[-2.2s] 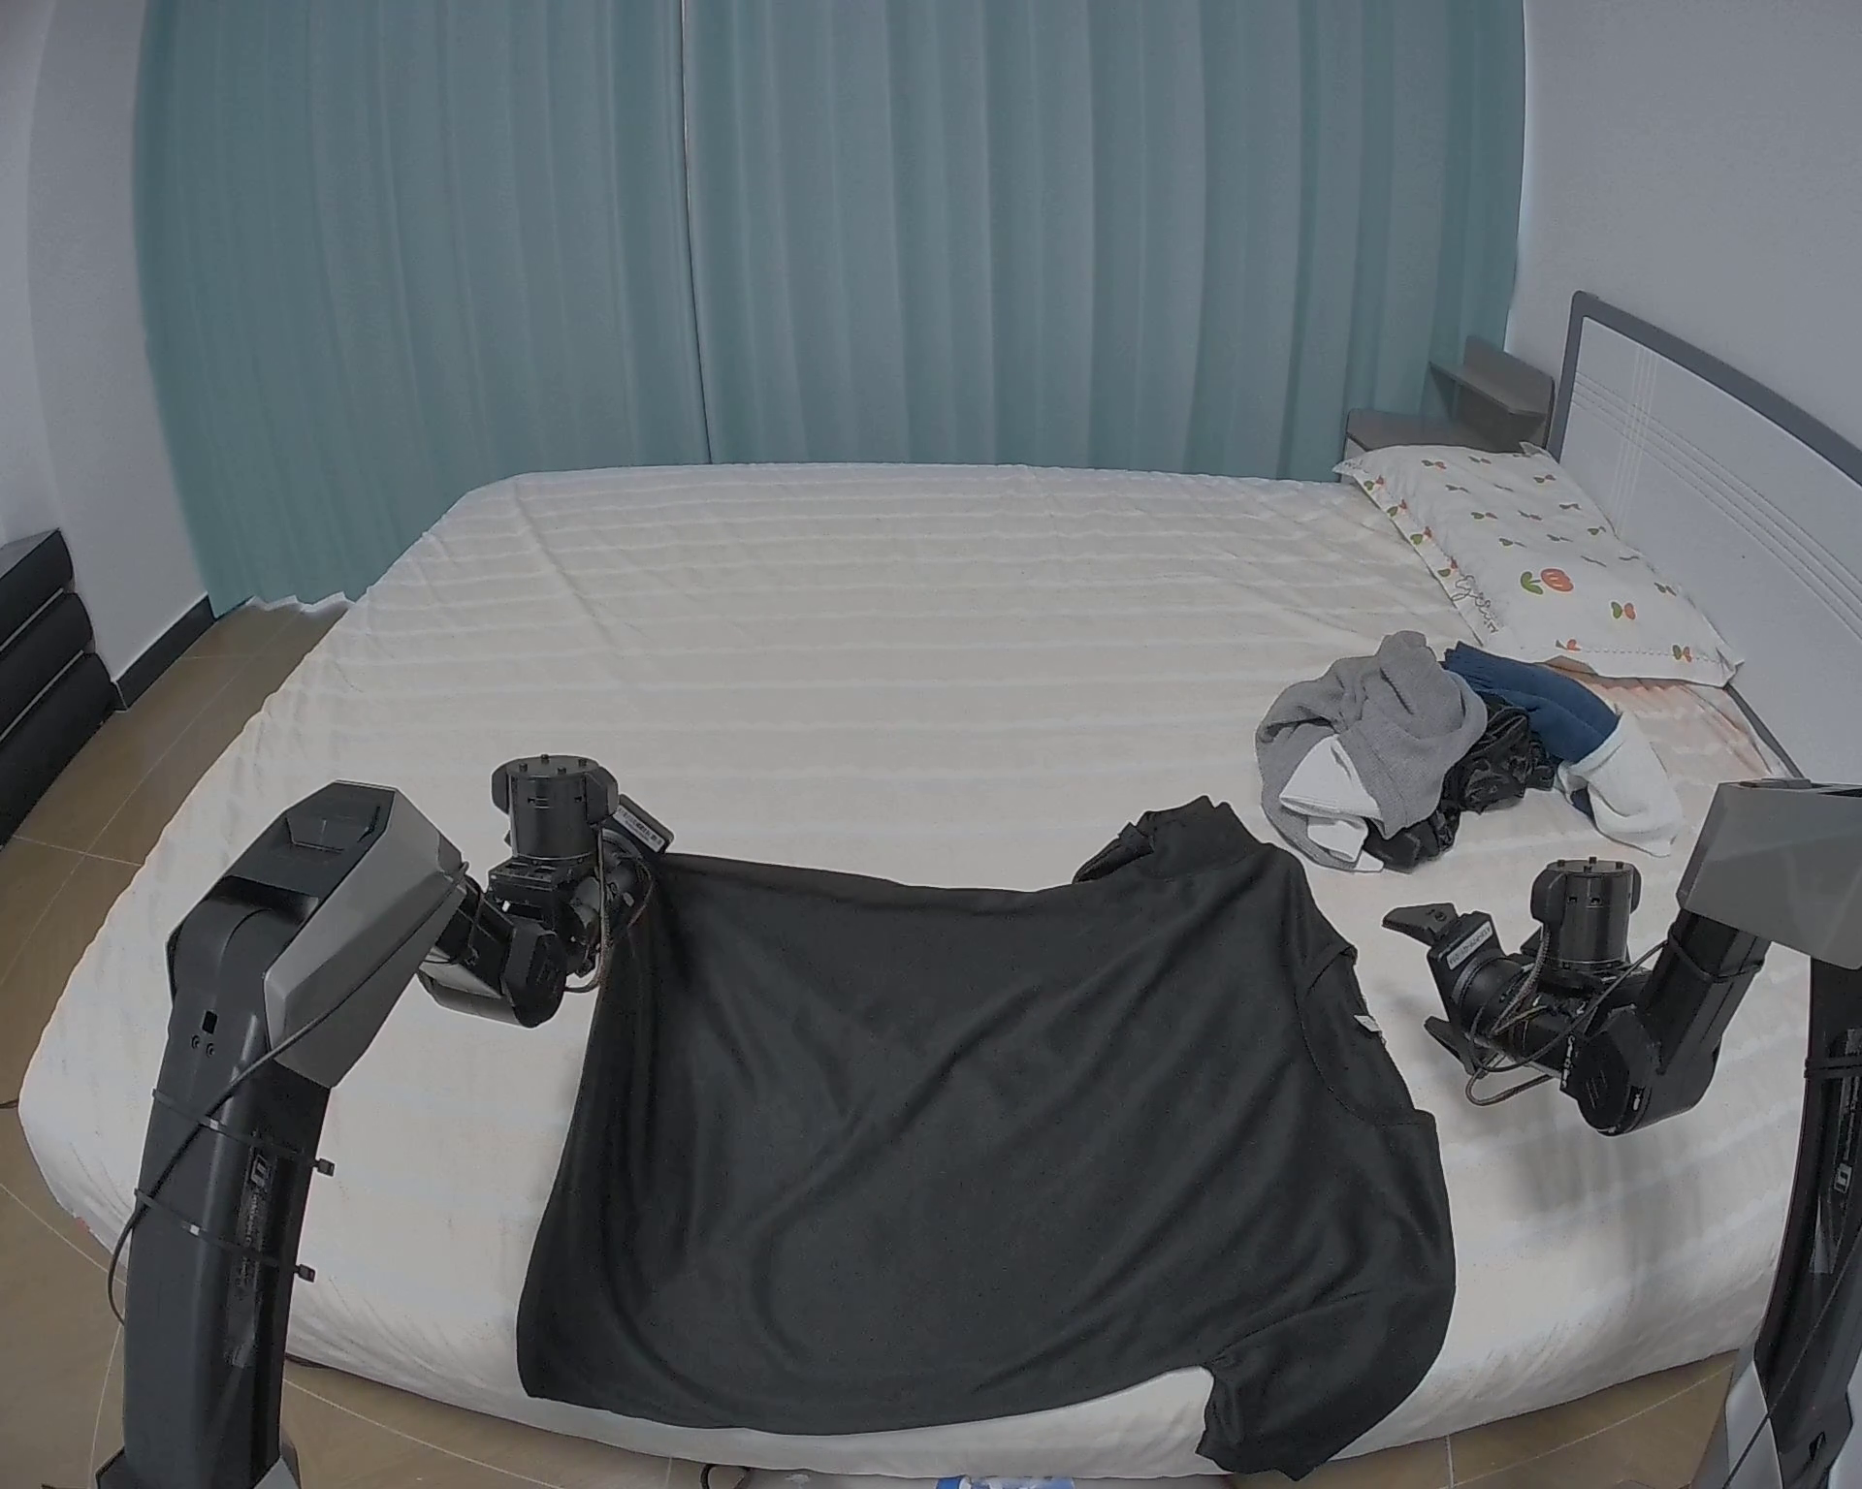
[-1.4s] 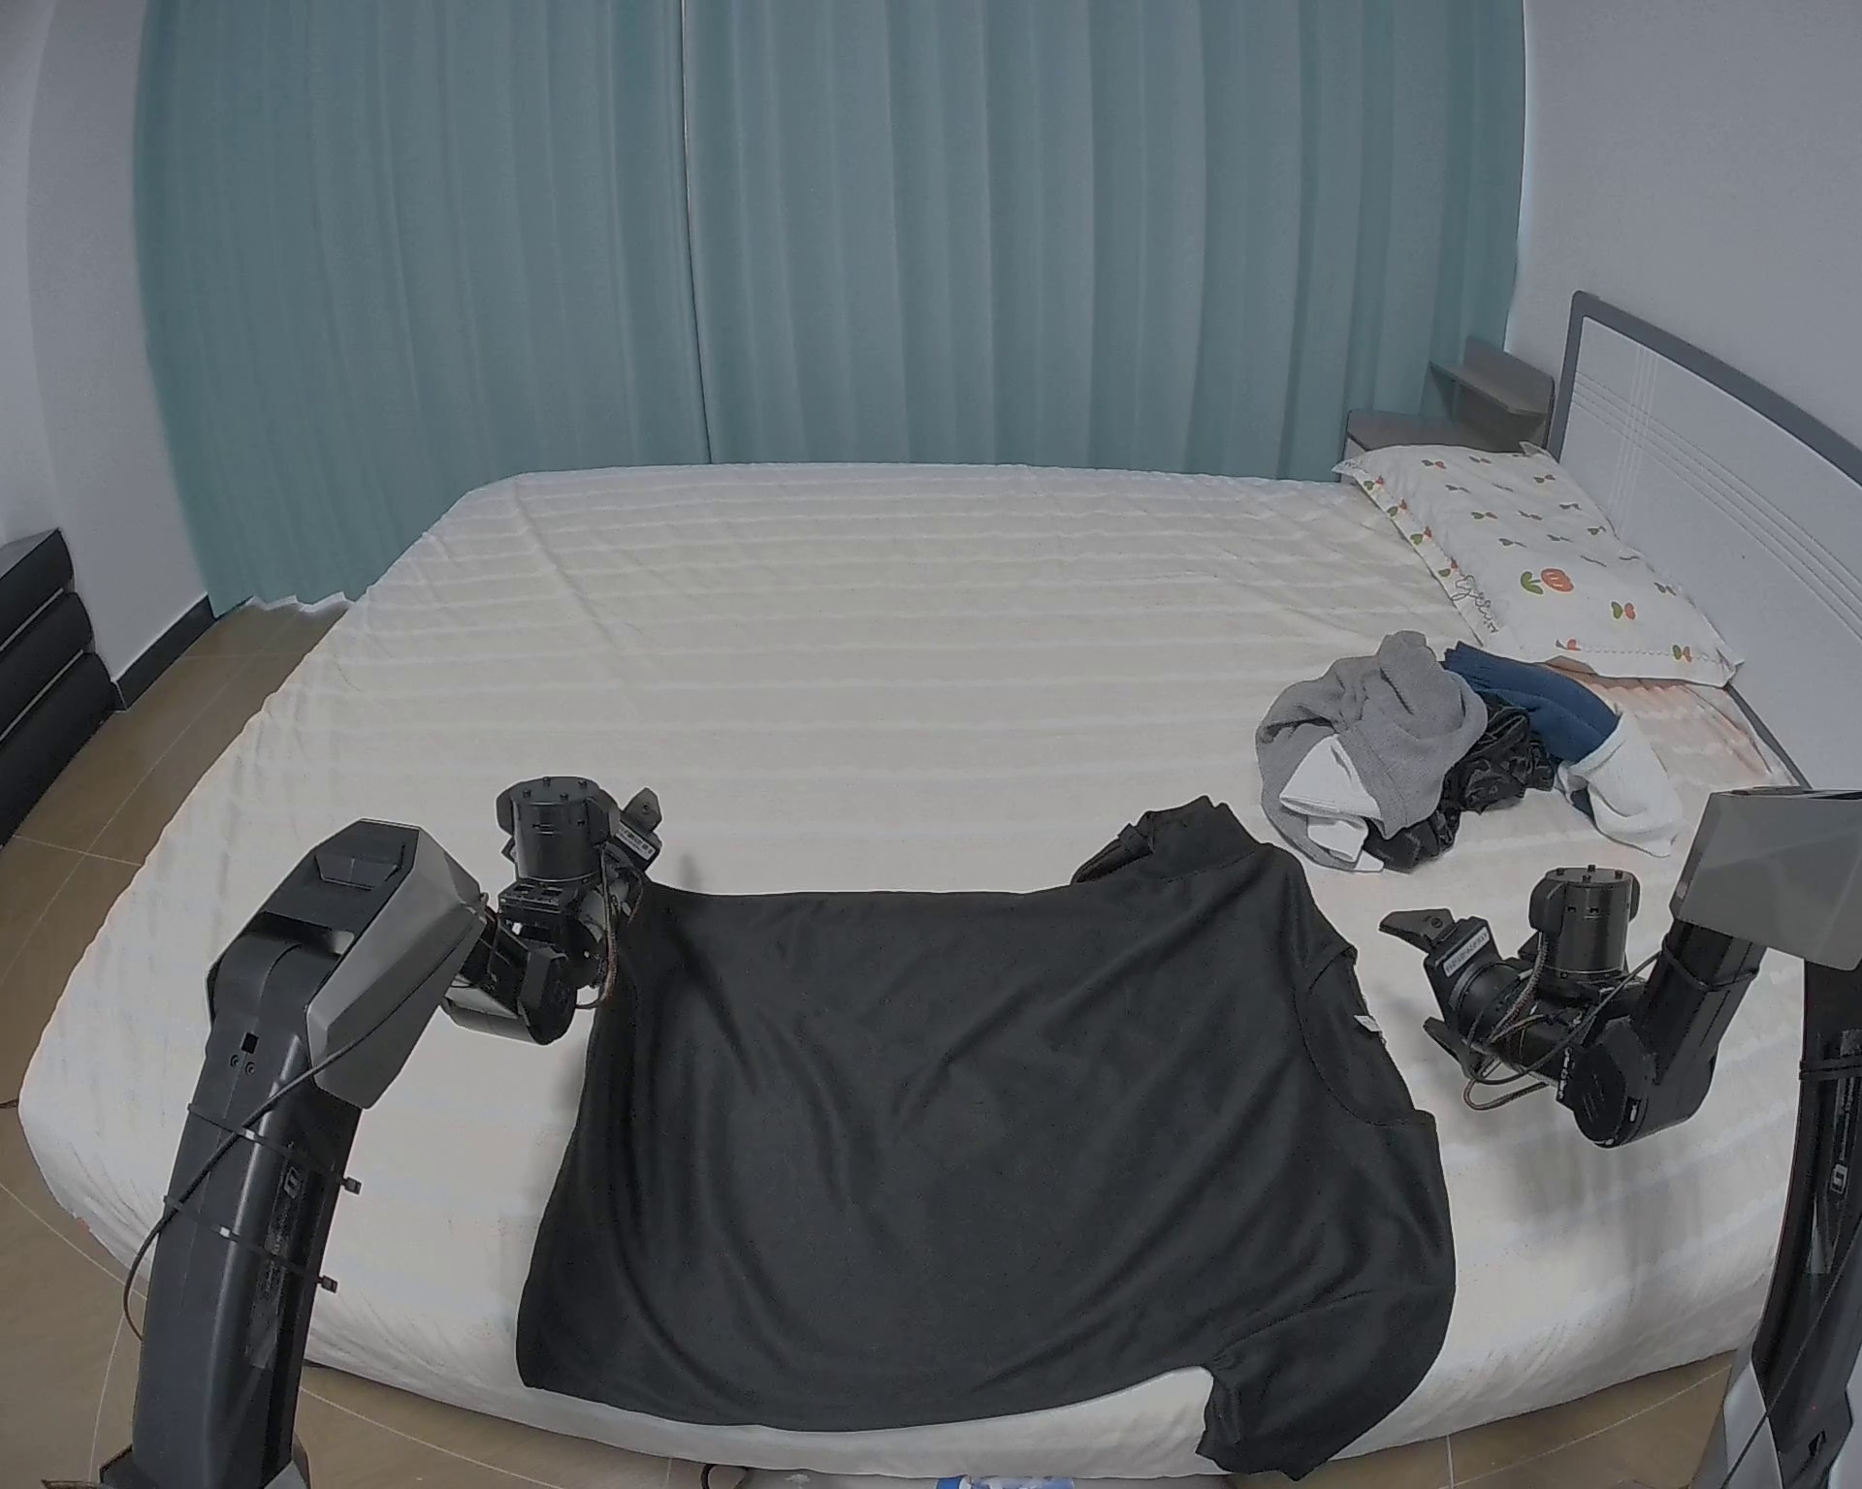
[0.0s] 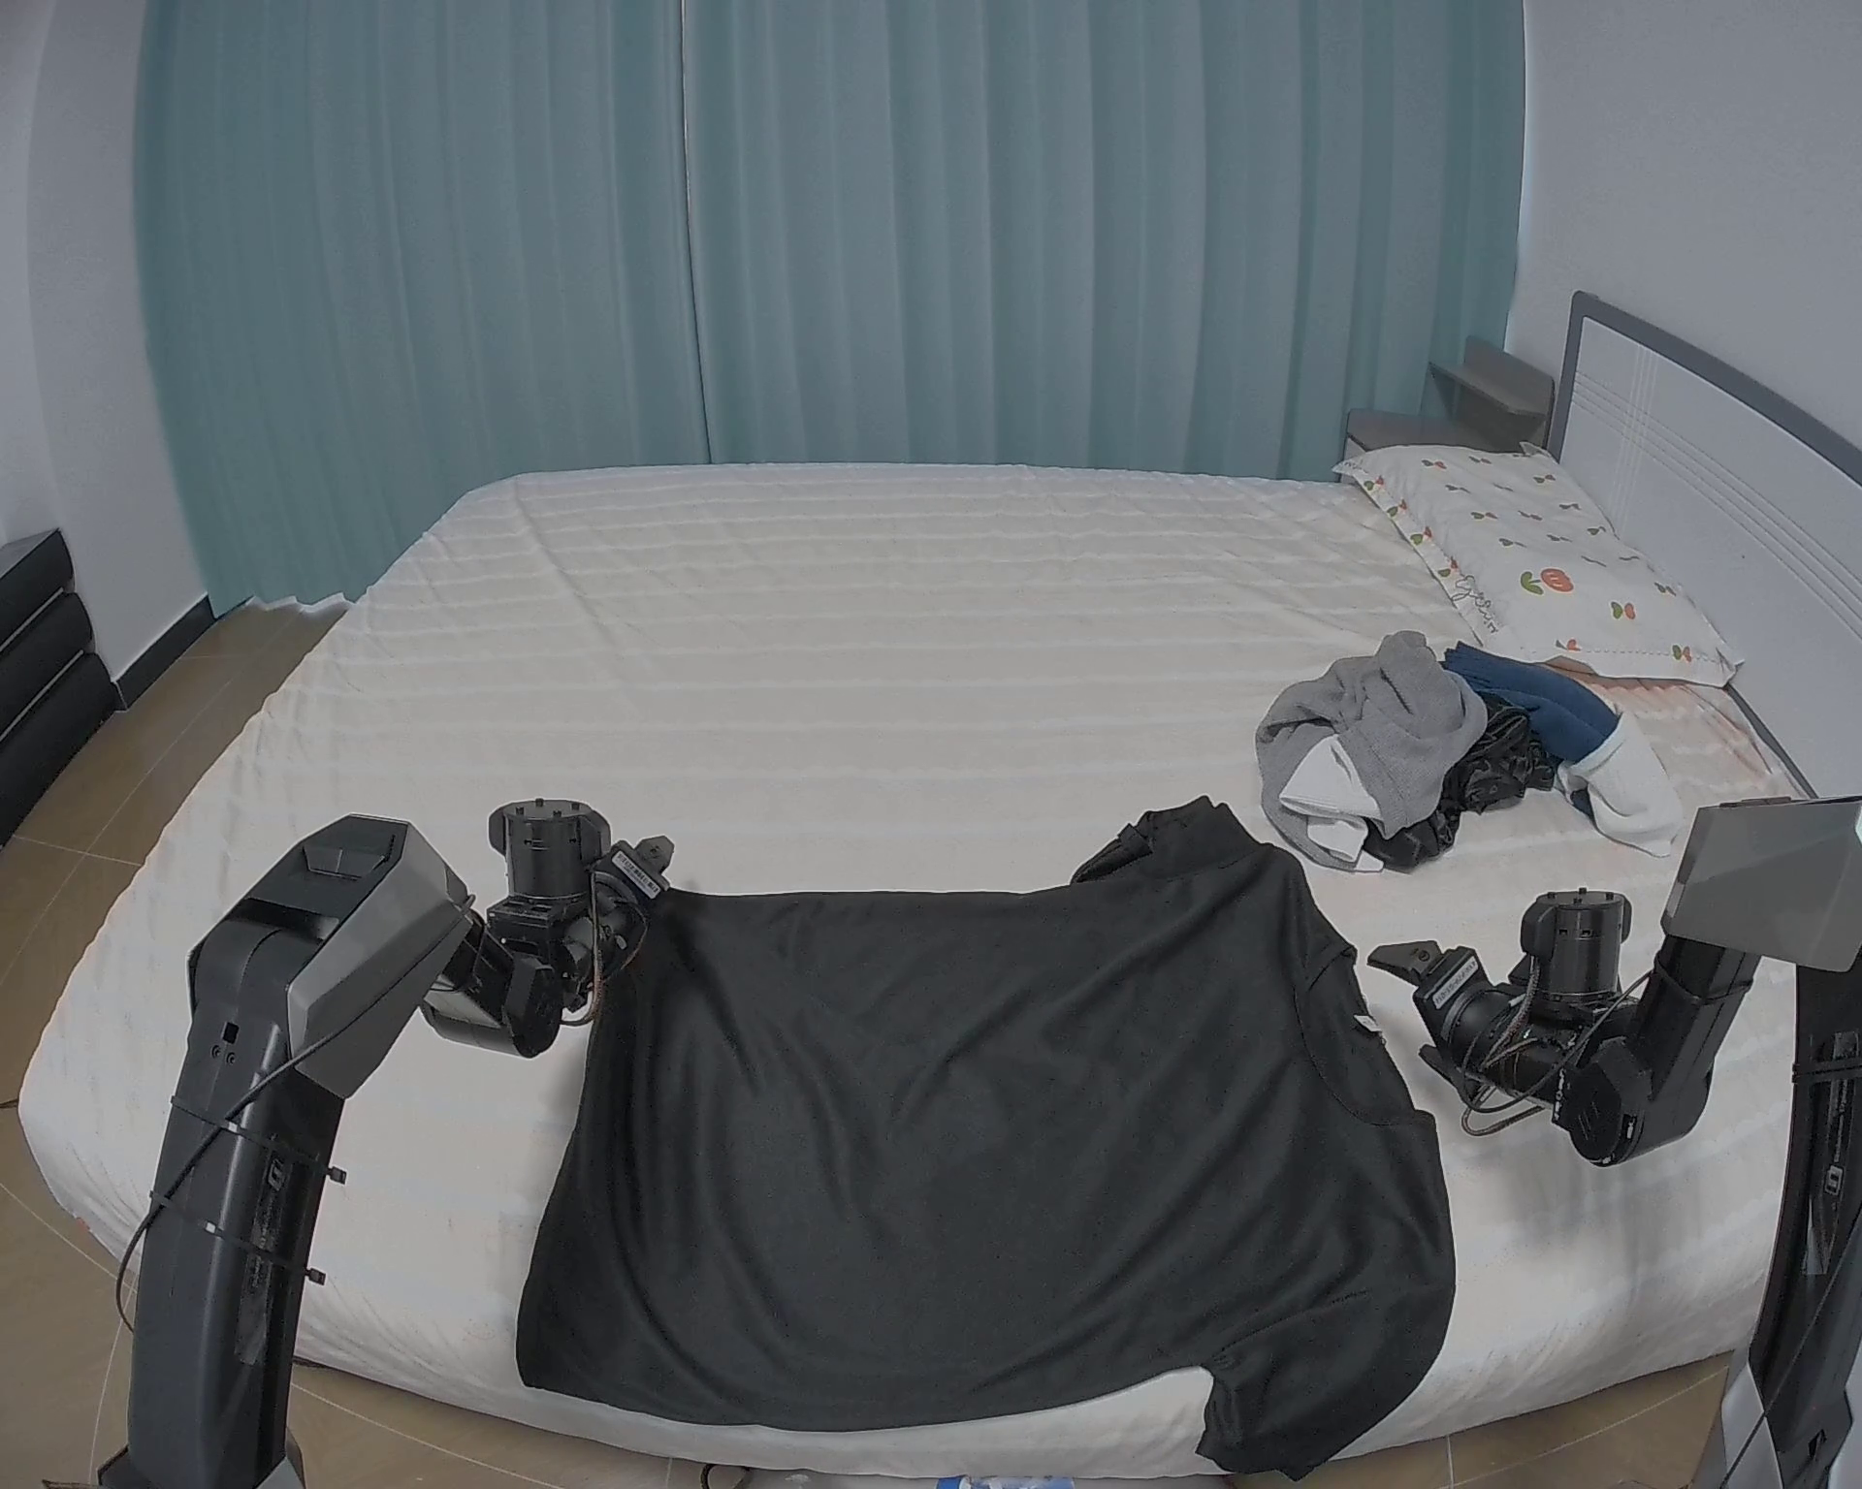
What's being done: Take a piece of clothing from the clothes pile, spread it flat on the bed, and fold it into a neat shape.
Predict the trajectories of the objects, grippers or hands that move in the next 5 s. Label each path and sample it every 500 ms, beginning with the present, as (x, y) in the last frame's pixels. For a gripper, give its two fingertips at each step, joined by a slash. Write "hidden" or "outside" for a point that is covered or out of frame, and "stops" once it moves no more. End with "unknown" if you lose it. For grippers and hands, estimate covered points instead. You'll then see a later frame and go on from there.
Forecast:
black T-shirt: (1007, 1146) (1002, 1139) (988, 1124) (976, 1118) (975, 1120) (975, 1120) (977, 1104) (982, 1063) (987, 1022) (989, 1006) (986, 1006)
robot's left gripper: (606, 916)/(667, 845) (598, 856)/(602, 851) (584, 840)/(588, 835) (563, 834)/(567, 829) (544, 873)/(590, 806) (534, 918)/(586, 825) (515, 977)/(564, 872) (498, 1112)/(566, 1020) (513, 1164)/(596, 1087) (525, 1180)/(620, 1116) (563, 1166)/(569, 1163)
robot's right gripper: (1380, 946)/(1426, 1038) (1381, 944)/(1427, 1036) (1382, 940)/(1428, 1033) (1382, 941)/(1428, 1033) (1382, 943)/(1428, 1035) (1384, 944)/(1431, 1037) (1379, 935)/(1433, 1026) (1372, 986)/(1428, 1074) (1356, 1043)/(1415, 1126) stops

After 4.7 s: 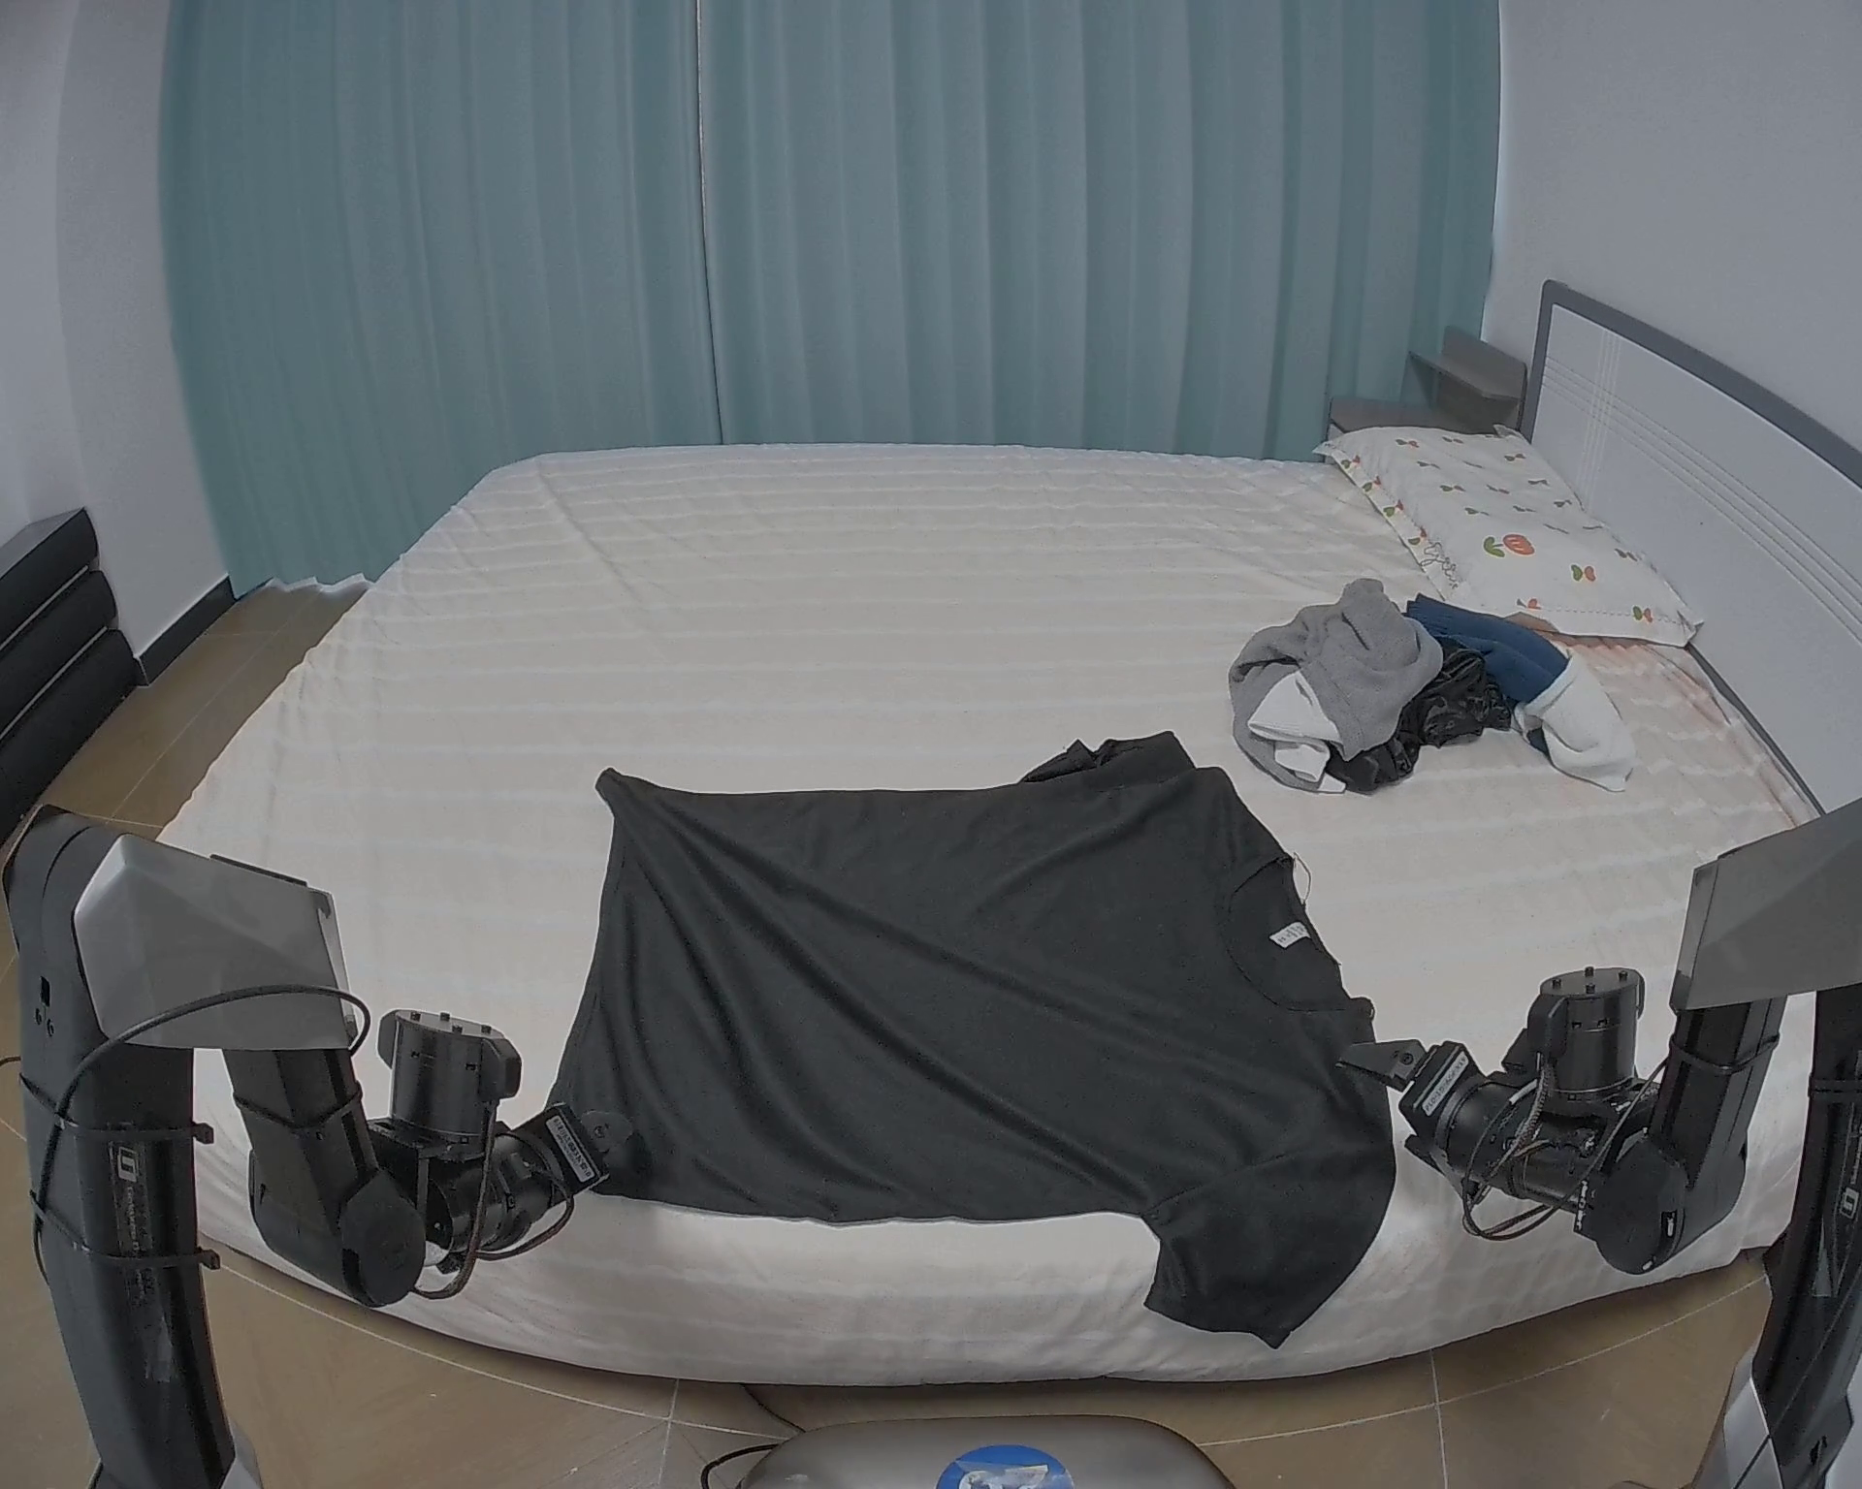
black T-shirt: (989, 1006) (980, 1006) (961, 1013) stops
robot's left gripper: (531, 1179)/(624, 1124) (554, 1178)/(560, 1175) (502, 1204)/(508, 1202) (499, 1222)/(505, 1221) (500, 1221)/(506, 1219) (501, 1223)/(508, 1221) (458, 1236)/(568, 1199) (490, 1209)/(590, 1176) (489, 1198)/(591, 1187) (536, 1213)/(558, 1211) (524, 1196)/(529, 1194)
robot's right gripper: (1353, 1044)/(1413, 1128) (1353, 1049)/(1413, 1132) (1347, 1066)/(1409, 1147) (1307, 1097)/(1375, 1170) (1342, 1153)/(1348, 1158) (1377, 1172)/(1381, 1175) (1378, 1163)/(1382, 1166) (1381, 1158)/(1385, 1161) (1379, 1152)/(1383, 1155) (1377, 1151)/(1382, 1154) (1380, 1124)/(1384, 1127)

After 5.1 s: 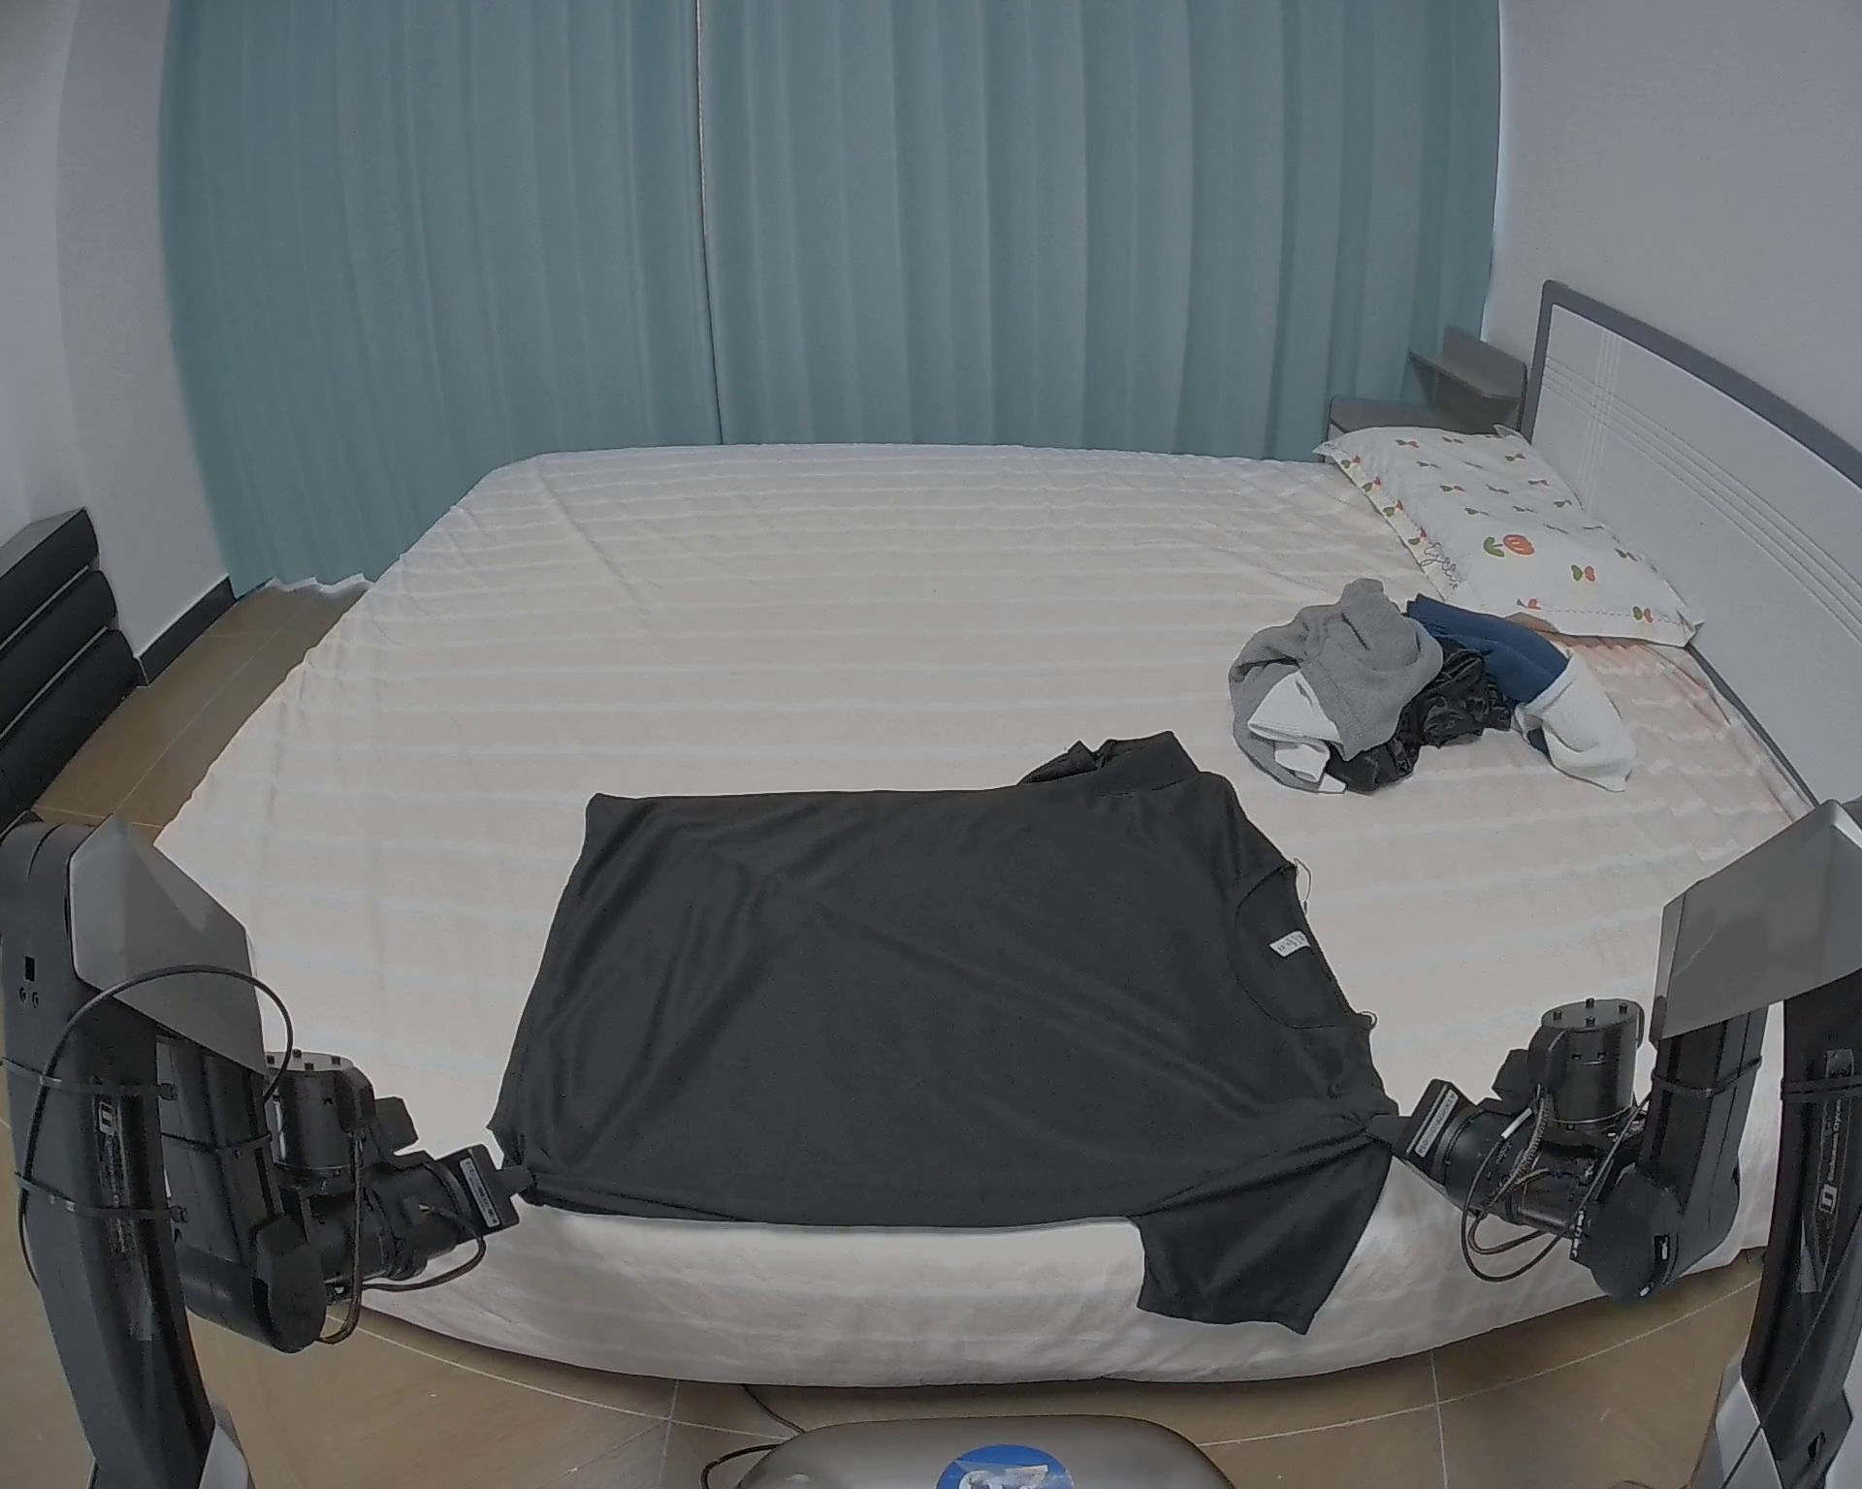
robot's left gripper: (521, 1176)/(526, 1174) (509, 1114)/(512, 1110) (496, 1146)/(501, 1144) (489, 1182)/(494, 1181) (480, 1201)/(523, 1194) (492, 1216)/(584, 1199) (527, 1234)/(625, 1243) (560, 1209)/(648, 1219) (562, 1219)/(640, 1230) (559, 1208)/(638, 1221) (558, 1204)/(642, 1219)
robot's right gripper: (1382, 1113)/(1385, 1116) (1384, 1092)/(1387, 1096) (1401, 1169)/(1406, 1170) (1410, 1182)/(1415, 1184) (1407, 1152)/(1412, 1154) (1428, 1108)/(1431, 1111) (1418, 1109)/(1422, 1112) stops

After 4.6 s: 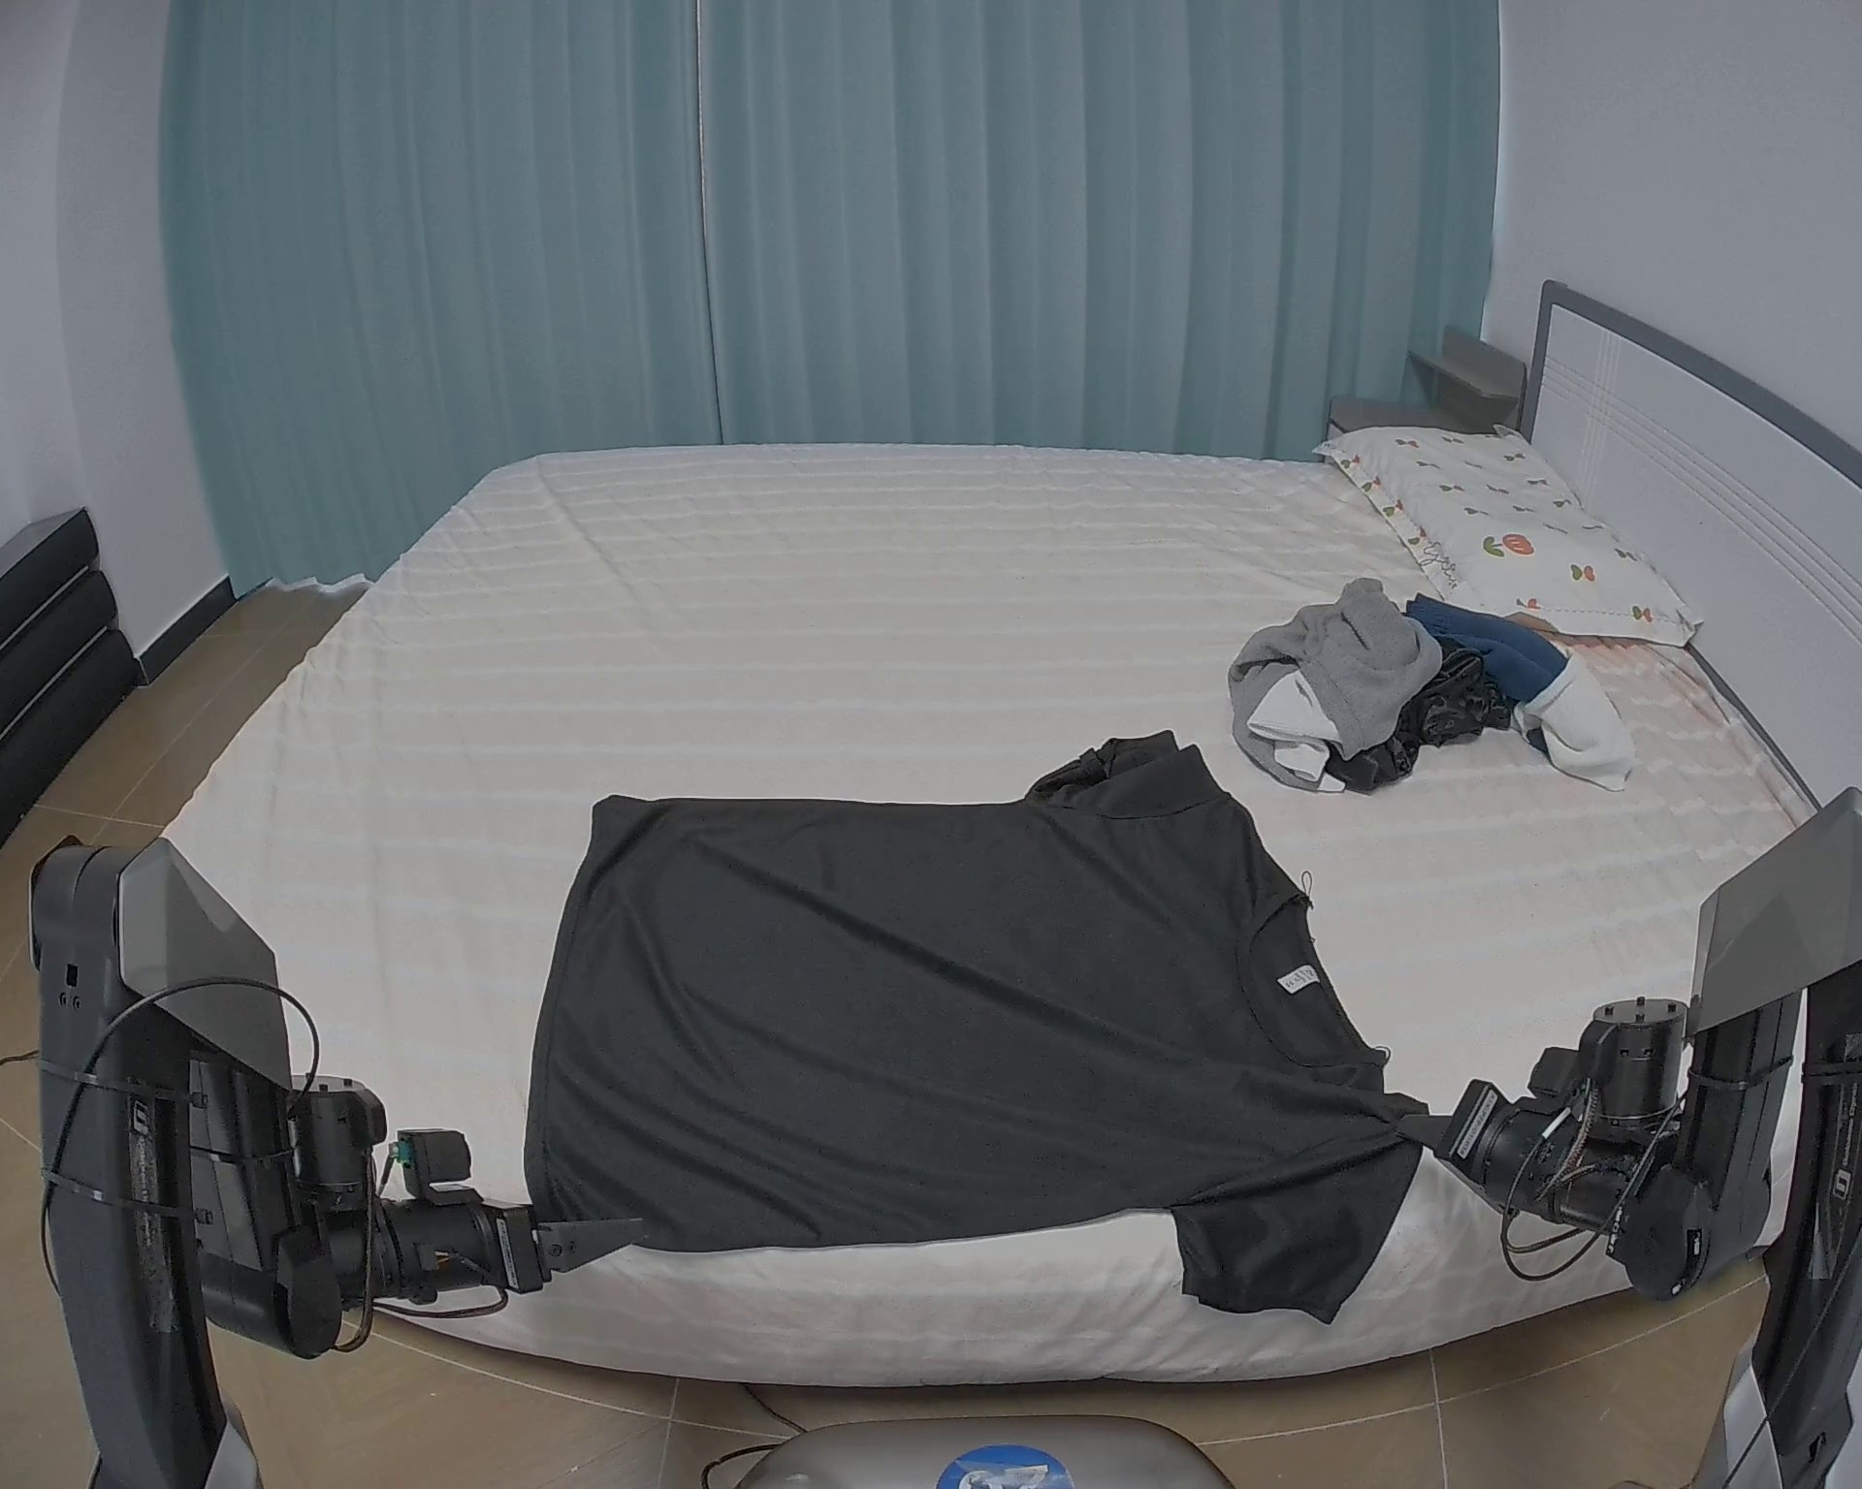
black T-shirt: (981, 1024) (981, 1024) (980, 1023) (977, 1022) (975, 1027) (973, 1032) (969, 1048) (970, 1057) (977, 1022) (983, 986) (981, 971)
robot's left gripper: (560, 1209)/(640, 1223) (555, 1201)/(642, 1217) (588, 1217)/(609, 1221) (562, 1223)/(567, 1224) (530, 1213)/(536, 1213) (507, 1204)/(512, 1205) (503, 1228)/(509, 1229) (489, 1256)/(495, 1258) (511, 1137)/(516, 1134) (511, 1008)/(514, 1004) (502, 1008)/(505, 1004)
robot's right gripper: (1410, 1112)/(1414, 1115) (1406, 1111)/(1409, 1114) (1404, 1110)/(1407, 1114) (1405, 1119)/(1409, 1122) (1410, 1182)/(1414, 1184) (1408, 1199)/(1412, 1200) (1408, 1223)/(1412, 1224) (1414, 1229)/(1418, 1229) (1406, 1129)/(1410, 1130) (1384, 1008)/(1389, 1010) (1431, 1008)/(1434, 1011)

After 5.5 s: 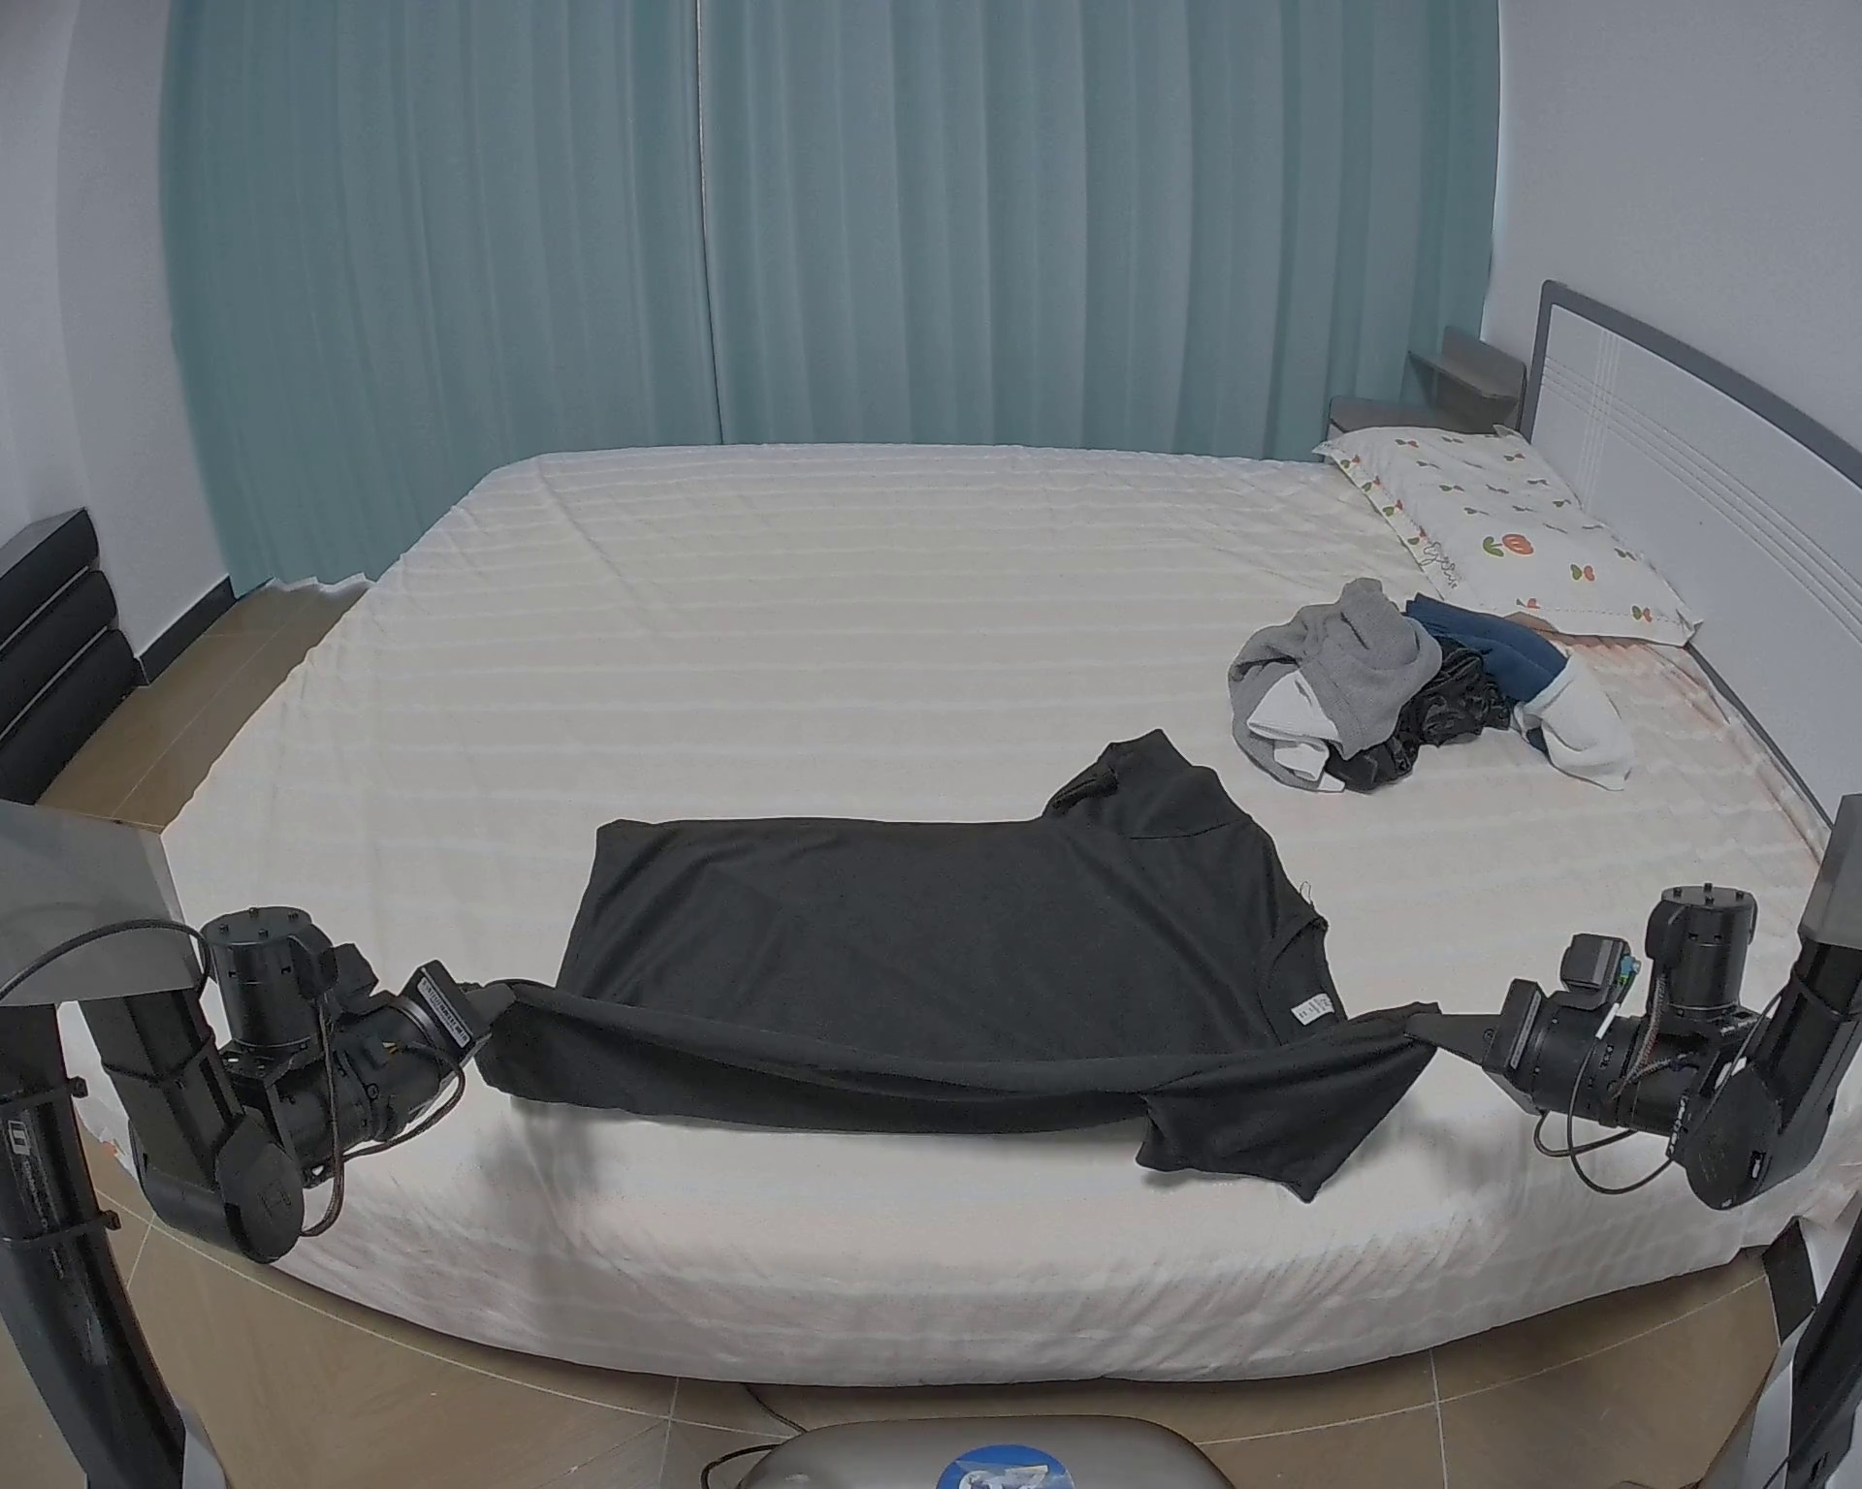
black T-shirt: (975, 971) (960, 960) (960, 954) (960, 954) (957, 957) (957, 960) (957, 1029) (957, 1040) stops
robot's left gripper: (503, 996)/(507, 992) (522, 957)/(524, 952) (547, 945)/(550, 940) (556, 956)/(564, 939) (536, 994)/(582, 899) (517, 1018)/(560, 918) (515, 1048)/(559, 945) (556, 1070)/(612, 967) (598, 1098)/(677, 1009) (604, 1094)/(691, 1011) (580, 1042)/(643, 941)
robot's right gripper: (1419, 1009)/(1422, 1011) (1379, 926)/(1382, 930) (1357, 893)/(1360, 897) (1322, 891)/(1329, 897) (1298, 839)/(1355, 915) (1353, 897)/(1394, 1005) (1341, 945)/(1381, 1054) (1310, 969)/(1354, 1076) (1285, 993)/(1334, 1096) stops

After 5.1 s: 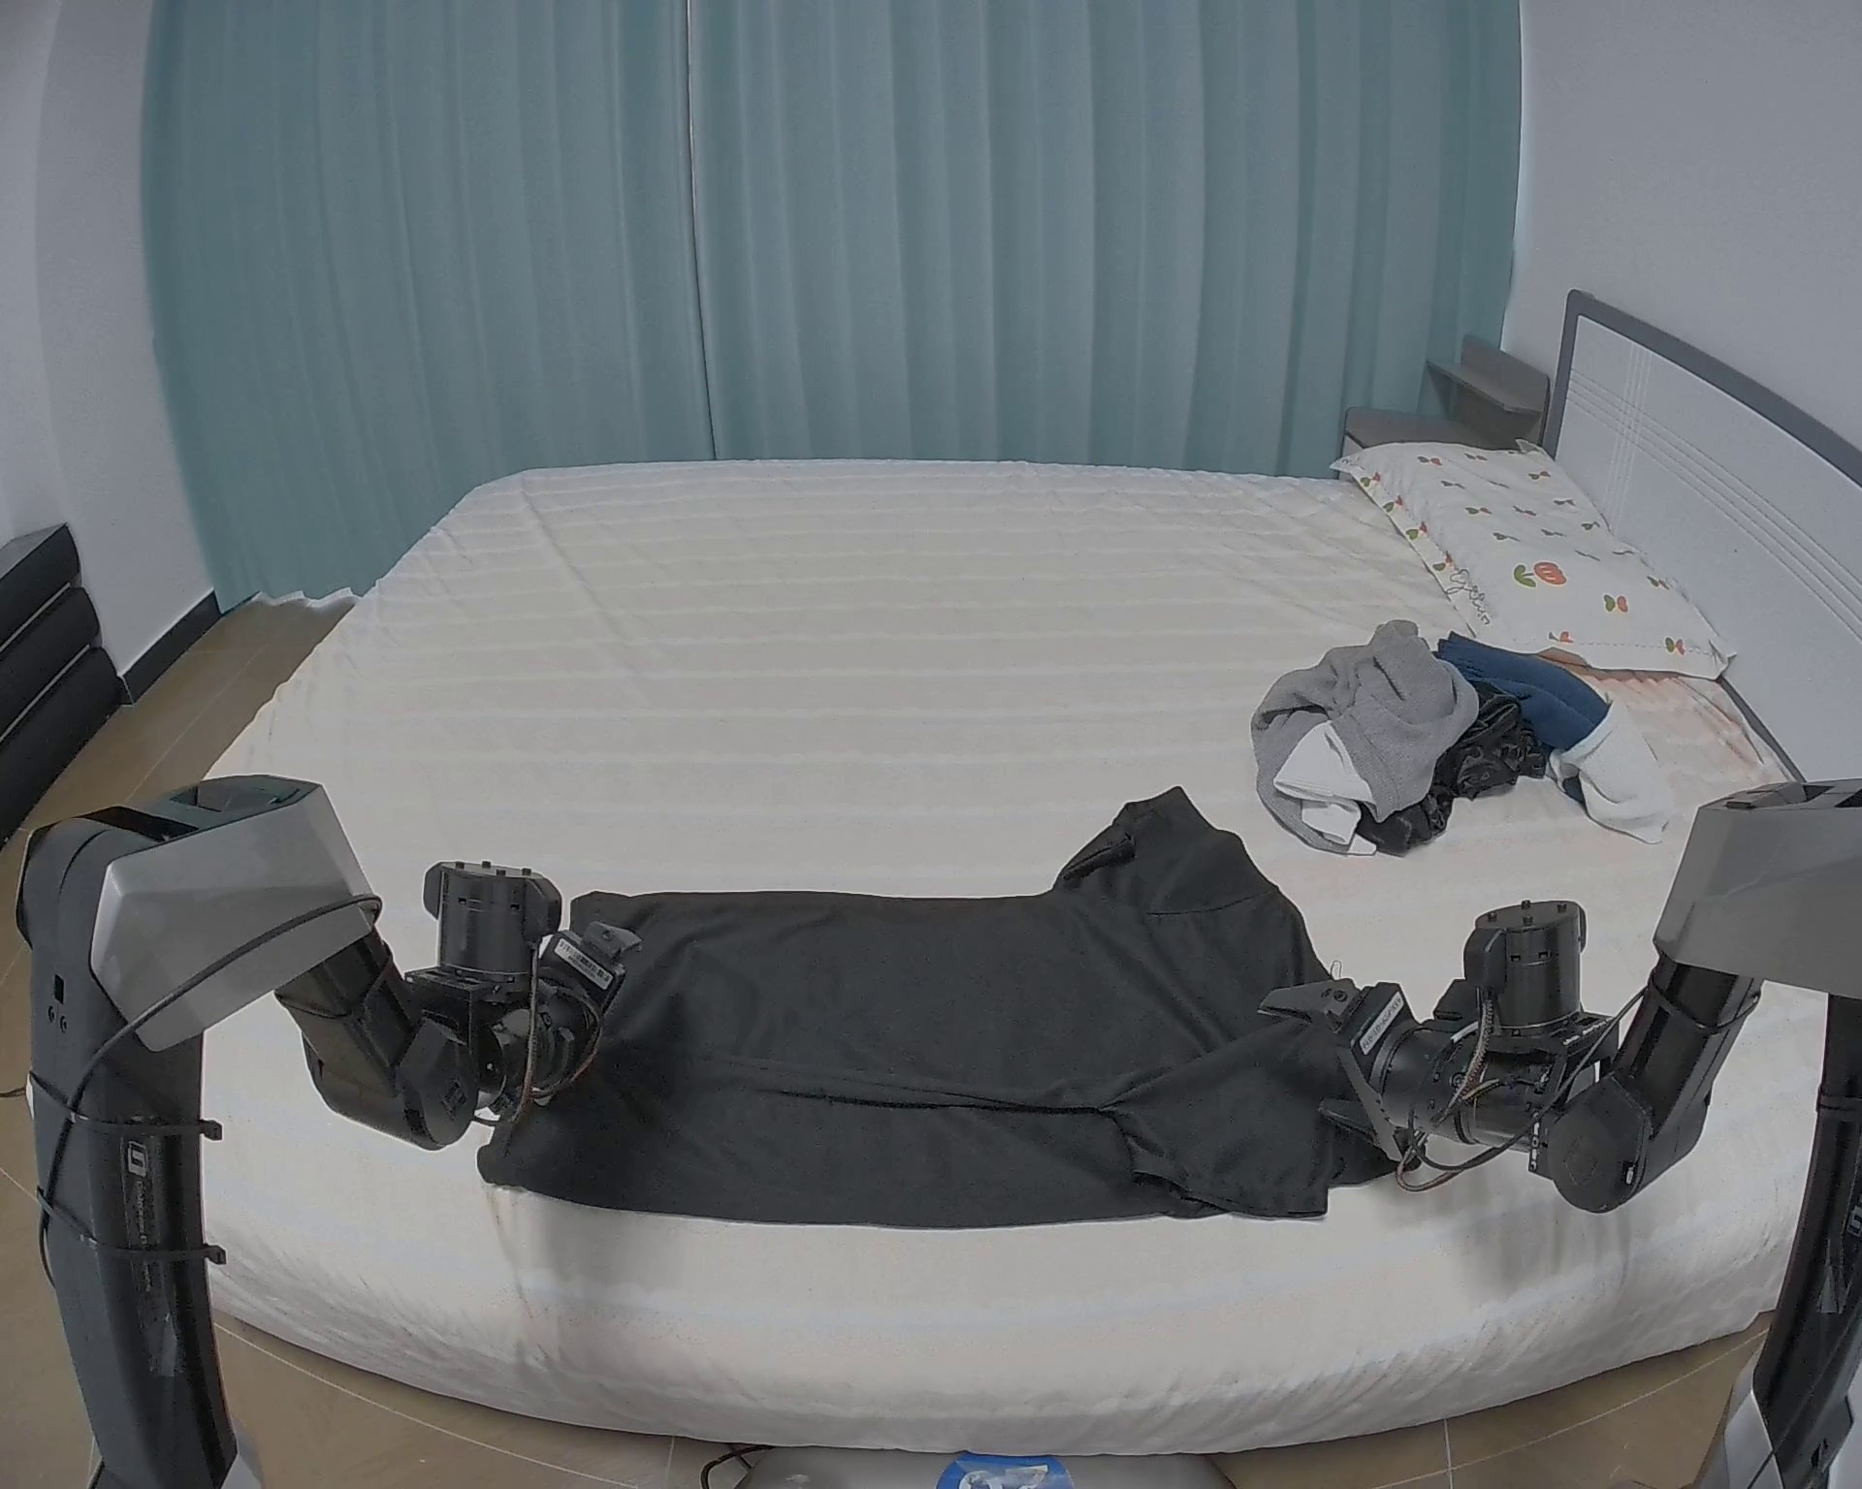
robot's left gripper: (571, 1044)/(630, 941) (506, 1023)/(538, 907) (487, 1019)/(514, 904) stops
robot's right gripper: (1273, 991)/(1326, 1091) (1159, 970)/(1234, 1067) (1008, 992)/(1107, 1075) (960, 1050)/(1071, 1121) (959, 980)/(1065, 1050) (968, 965)/(1073, 1037) (1031, 969)/(1139, 1048) (1190, 996)/(1278, 1074) (1229, 1093)/(1318, 1157) (1228, 1078)/(1314, 1144) (1263, 1003)/(1339, 1077)

